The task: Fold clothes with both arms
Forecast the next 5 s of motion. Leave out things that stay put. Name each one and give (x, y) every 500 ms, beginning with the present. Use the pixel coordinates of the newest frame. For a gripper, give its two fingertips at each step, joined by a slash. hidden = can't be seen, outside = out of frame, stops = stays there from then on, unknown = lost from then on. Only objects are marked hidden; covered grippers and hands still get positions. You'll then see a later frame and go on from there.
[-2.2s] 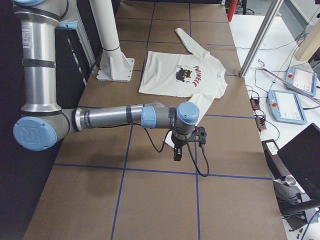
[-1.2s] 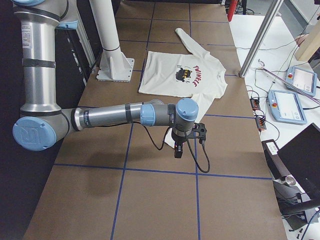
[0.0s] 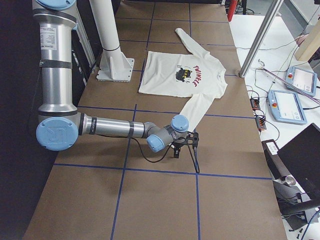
robot's left gripper: outside outside outside outside outside outside outside (179, 12)/(178, 15) (182, 21)/(181, 25) (181, 26)/(181, 29) (180, 28)/(180, 30)
robot's right gripper: (178, 143)/(177, 156) (179, 144)/(178, 152) (180, 144)/(180, 144) (186, 117)/(186, 118) (195, 67)/(195, 67) (191, 42)/(191, 43) (191, 37)/(189, 43) (196, 37)/(192, 48) (197, 51)/(192, 62) (194, 59)/(189, 70) (194, 59)/(188, 71)

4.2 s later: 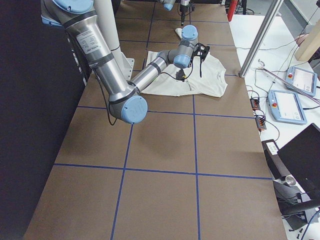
robot's left gripper: (182, 24)/(181, 27) (181, 27)/(181, 30) (180, 29)/(180, 30) (181, 29)/(181, 29) (183, 40)/(183, 40) (188, 69)/(188, 69) (189, 81)/(189, 81) (187, 63)/(190, 64) (178, 47)/(180, 48) stops
robot's right gripper: (195, 56)/(190, 68) (194, 59)/(188, 71) (194, 59)/(188, 71) (193, 59)/(188, 71) (196, 69)/(190, 83) (194, 83)/(189, 99) (191, 87)/(187, 103) (182, 80)/(177, 94) (166, 77)/(160, 88) (145, 83)/(140, 91) (141, 89)/(136, 96)

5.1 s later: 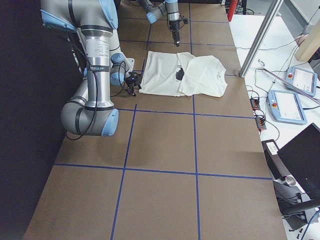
robot's left gripper: (176, 45)/(178, 47) (176, 46)/(178, 48) (175, 46)/(177, 48) (155, 43)/(158, 46) (146, 46)/(149, 50) (146, 49)/(148, 52) (147, 49)/(149, 52) (147, 50)/(149, 53) (148, 52)/(149, 53) (149, 52)/(149, 52) (143, 44)/(143, 44)
robot's right gripper: (141, 89)/(136, 96) (139, 91)/(139, 92) (141, 87)/(141, 87) (141, 87)/(141, 87) (141, 88)/(141, 88) (141, 88)/(141, 88) (141, 88)/(141, 88) (141, 88)/(141, 88) (140, 88)/(140, 88) (140, 87)/(140, 87) (135, 85)/(135, 85)

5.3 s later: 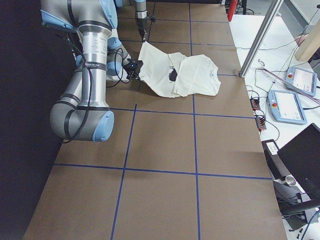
cream long-sleeve shirt: (178, 73) (185, 74) (192, 75) (196, 76) stops
robot's left gripper: (144, 42)/(144, 42) (170, 41)/(170, 41) (195, 48)/(195, 48) (205, 52)/(205, 52) (206, 51)/(206, 52) (207, 50)/(207, 50) (206, 48)/(209, 49) (204, 48)/(206, 49) (205, 43)/(206, 44) (208, 39)/(210, 39) (208, 38)/(210, 38)
robot's right gripper: (140, 79)/(140, 79) (165, 76)/(165, 76) (192, 87)/(192, 87) (206, 93)/(206, 93) (211, 90)/(211, 90) (212, 91)/(212, 92) (213, 85)/(211, 89) (197, 85)/(193, 90) (188, 87)/(183, 93) (185, 89)/(180, 95) (181, 91)/(177, 96)

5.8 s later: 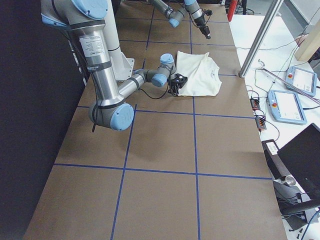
cream long-sleeve shirt: (198, 76) (181, 80) (164, 84) (152, 88) (152, 88) (152, 88) (159, 85) (171, 81) (183, 76) stops
robot's left gripper: (208, 39)/(210, 39) (208, 40)/(209, 40) (199, 44)/(201, 44) (181, 47)/(185, 46) (163, 58)/(167, 60) (158, 62)/(162, 64) (163, 63)/(163, 63) (175, 58)/(176, 58) (206, 58)/(206, 58) (203, 50)/(206, 51) (198, 48)/(201, 48)
robot's right gripper: (178, 94)/(176, 96) (167, 89)/(167, 89) (124, 84)/(124, 84) (126, 76)/(123, 82) (157, 74)/(151, 85) (163, 75)/(157, 86) (164, 76)/(157, 87) (164, 77)/(157, 87) (165, 75)/(158, 85) (167, 71)/(161, 81) (159, 75)/(154, 83)

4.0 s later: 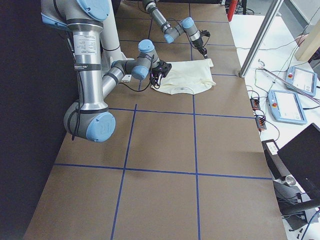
robot's left gripper: (205, 58)/(205, 58) (204, 51)/(207, 51) (198, 48)/(201, 48) (198, 48)/(201, 49) (197, 49)/(200, 49) (197, 49)/(200, 49) (197, 49)/(200, 49) (179, 50)/(183, 49) (153, 57)/(156, 58) (144, 60)/(147, 62) (146, 60)/(148, 62)
robot's right gripper: (165, 75)/(158, 85) (167, 71)/(161, 81) (159, 75)/(154, 83) (157, 81)/(153, 87) (157, 84)/(153, 90) (156, 85)/(154, 89) (156, 85)/(156, 85) (151, 79)/(151, 79) (149, 78)/(148, 78) stops

